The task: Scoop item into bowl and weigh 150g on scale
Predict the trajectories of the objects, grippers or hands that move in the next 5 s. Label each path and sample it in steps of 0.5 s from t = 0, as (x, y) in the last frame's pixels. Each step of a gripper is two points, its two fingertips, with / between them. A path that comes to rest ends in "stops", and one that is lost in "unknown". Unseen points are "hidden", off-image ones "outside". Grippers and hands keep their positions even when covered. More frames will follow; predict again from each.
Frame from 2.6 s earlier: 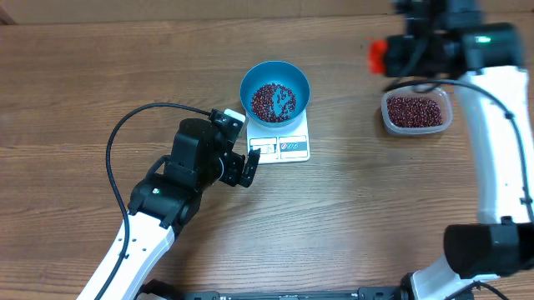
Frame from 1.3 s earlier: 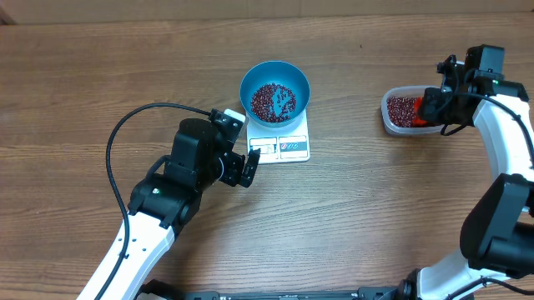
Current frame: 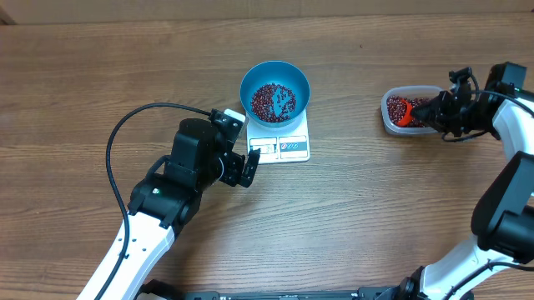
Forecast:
red measuring scoop: (406, 112) (416, 111) (423, 109) (419, 102) (393, 93) (325, 85) (294, 83) (288, 86) (284, 86) hidden hidden
robot's right gripper: (412, 114)/(412, 114) (430, 115)/(430, 115) (440, 114)/(440, 114) (439, 109)/(439, 109) (411, 99)/(411, 99) (345, 85)/(345, 85) (298, 87)/(298, 87) (291, 89)/(291, 89) (290, 90)/(290, 90) (286, 86)/(286, 86) (287, 81)/(287, 81)

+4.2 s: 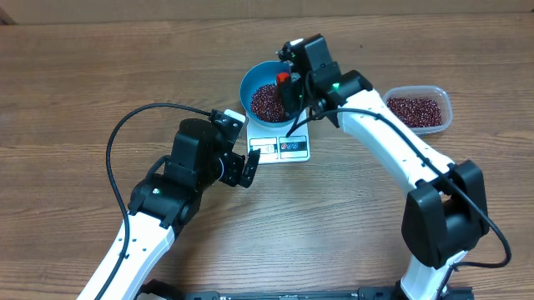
red measuring scoop: (284, 82) hidden hidden hidden hidden (315, 73) (351, 71) (407, 84) (438, 106) (435, 111) (421, 112)
robot's right gripper: (288, 89)/(288, 89) (286, 84)/(286, 84) (287, 82)/(287, 82) (286, 85)/(286, 85) (299, 80)/(299, 80) (327, 74)/(327, 74) (369, 71)/(369, 71) (423, 88)/(423, 88) (446, 103)/(446, 103) (438, 106)/(438, 106) (421, 107)/(421, 107)

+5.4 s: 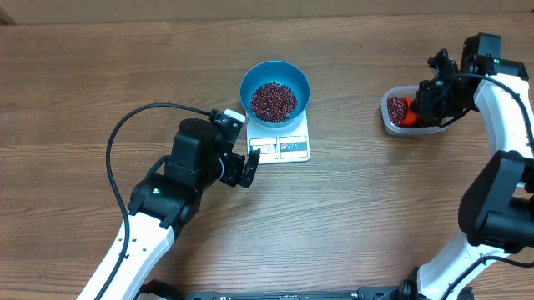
red measuring scoop: (410, 112) (409, 113) (409, 113) (409, 114) (409, 114) (423, 109) (426, 95) (362, 83) (307, 83) (289, 81) (286, 75)
robot's right gripper: (411, 108)/(411, 108) (405, 110)/(405, 110) (425, 114)/(425, 114) (425, 114)/(425, 114) (420, 114)/(420, 114) (439, 110)/(439, 110) (442, 98)/(442, 98) (382, 83)/(382, 83) (320, 83)/(320, 83) (291, 86)/(291, 86) (291, 81)/(291, 81)

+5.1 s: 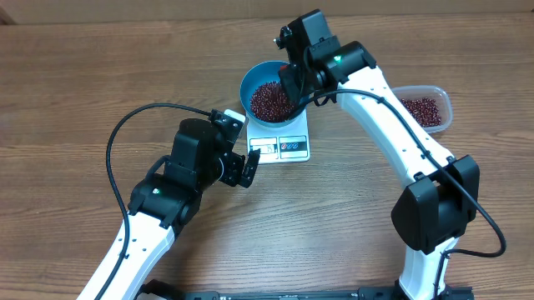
red measuring scoop: (285, 73) hidden (277, 75) (349, 83) (422, 92) (430, 106) (425, 112) (422, 113) (420, 114) (406, 113) (408, 111)
robot's right gripper: (292, 80)/(292, 80) (288, 82)/(288, 82) (286, 83)/(286, 83) (384, 62)/(384, 62) (450, 87)/(450, 87) (436, 105)/(436, 105) (434, 109)/(434, 109) (434, 110)/(434, 110) (425, 112)/(425, 112) (404, 111)/(404, 111) (418, 108)/(418, 108)

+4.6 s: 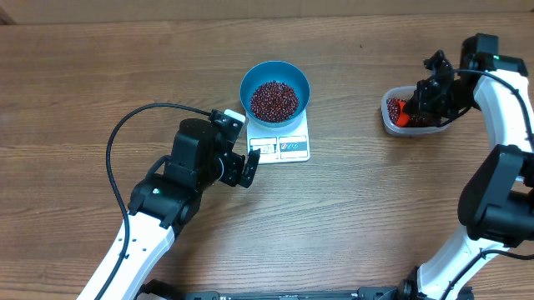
red measuring scoop: (403, 113) (410, 110) (431, 108) (427, 102) (406, 93) (348, 82) (290, 80) hidden hidden hidden (333, 66)
robot's right gripper: (405, 110)/(405, 110) (422, 108)/(422, 108) (446, 109)/(446, 109) (444, 105)/(444, 105) (425, 96)/(425, 96) (367, 86)/(367, 86) (305, 77)/(305, 77) (292, 74)/(292, 74) (299, 75)/(299, 75) (295, 77)/(295, 77) (349, 64)/(349, 64)

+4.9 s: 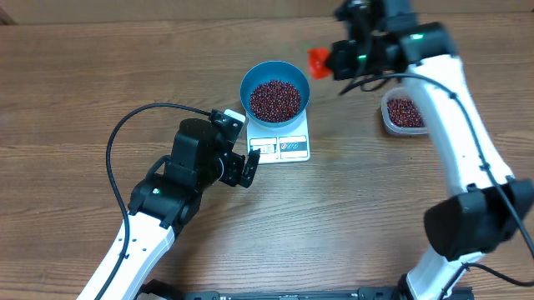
red measuring scoop: (320, 63) (387, 78) (430, 91) (435, 103) (428, 110) (418, 111) (409, 113) (413, 112) (424, 106) (405, 90) (347, 79)
robot's right gripper: (332, 63)/(332, 63) (414, 80)/(414, 80) (440, 99)/(440, 99) (443, 101)/(443, 101) (434, 108)/(434, 108) (412, 109)/(412, 109) (406, 112)/(406, 112) (421, 110)/(421, 110) (443, 109)/(443, 109) (437, 95)/(437, 95) (365, 79)/(365, 79)

